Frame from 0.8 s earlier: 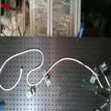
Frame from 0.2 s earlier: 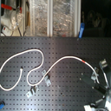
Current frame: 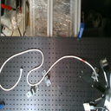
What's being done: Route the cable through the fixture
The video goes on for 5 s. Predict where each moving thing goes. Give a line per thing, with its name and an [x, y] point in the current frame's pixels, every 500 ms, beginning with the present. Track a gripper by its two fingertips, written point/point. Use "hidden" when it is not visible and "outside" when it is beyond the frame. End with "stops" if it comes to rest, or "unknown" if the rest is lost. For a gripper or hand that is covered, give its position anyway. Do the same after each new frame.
white cable with red band: [45, 69] [46, 69] [45, 68] [45, 67] [44, 66] [44, 66] [43, 66] [43, 65] stops
robot's right gripper: [99, 87]/[100, 86] [101, 84]/[101, 83] [97, 80]/[98, 79] [95, 77]/[95, 76] [93, 75]/[93, 74] [91, 74]/[91, 73] [89, 74]/[89, 73] [88, 72]/[88, 71] [87, 72]/[87, 71] stops

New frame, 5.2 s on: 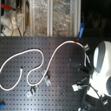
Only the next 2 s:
robot's right gripper: [87, 71]/[87, 70] [87, 72]/[87, 71] [87, 72]/[87, 71] [85, 73]/[85, 72] [85, 74]/[85, 73]

